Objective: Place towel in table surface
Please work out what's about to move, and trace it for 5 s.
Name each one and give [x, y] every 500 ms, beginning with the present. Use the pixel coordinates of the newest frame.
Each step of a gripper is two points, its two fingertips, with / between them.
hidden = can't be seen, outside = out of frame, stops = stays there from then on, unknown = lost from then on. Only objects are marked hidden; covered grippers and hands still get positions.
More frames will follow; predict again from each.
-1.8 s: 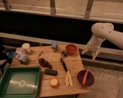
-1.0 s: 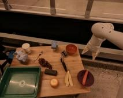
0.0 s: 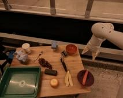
robot's right gripper: [84, 53]/[95, 59] [83, 53]/[94, 59] [67, 52]/[79, 57] [60, 54]/[73, 58] [60, 53]/[73, 56] [50, 48]/[63, 51] [33, 45]/[47, 47] [16, 44]/[31, 45] [9, 44]/[24, 45] [10, 46]/[25, 47] [15, 53]/[28, 55]

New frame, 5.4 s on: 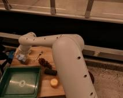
crumpled light blue-grey towel: [22, 56] [22, 56] [22, 56] [22, 56] [21, 56] [20, 54] [20, 51] [24, 44] [33, 46] [37, 47] [41, 46]
robot's right gripper: [17, 54]/[28, 57] [17, 54]/[29, 57] [23, 51]/[33, 55] [21, 53]/[31, 56] [21, 55]/[29, 58] [23, 55]/[24, 55] [22, 52]/[23, 52] [27, 46]/[27, 46] [36, 47]/[37, 48] [40, 48]/[40, 49] [41, 48]/[42, 48]

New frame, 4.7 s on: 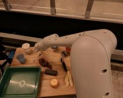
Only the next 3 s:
crumpled light blue-grey towel: [38, 47] [43, 46] [49, 45] [54, 47] [54, 51] [55, 54] [55, 56]
robot's right gripper: [39, 48]/[40, 49] [44, 47]/[45, 47] [50, 46]/[50, 47] [55, 48]/[56, 50] [52, 51]/[58, 58] [52, 51]/[58, 58] [52, 49]/[57, 57]

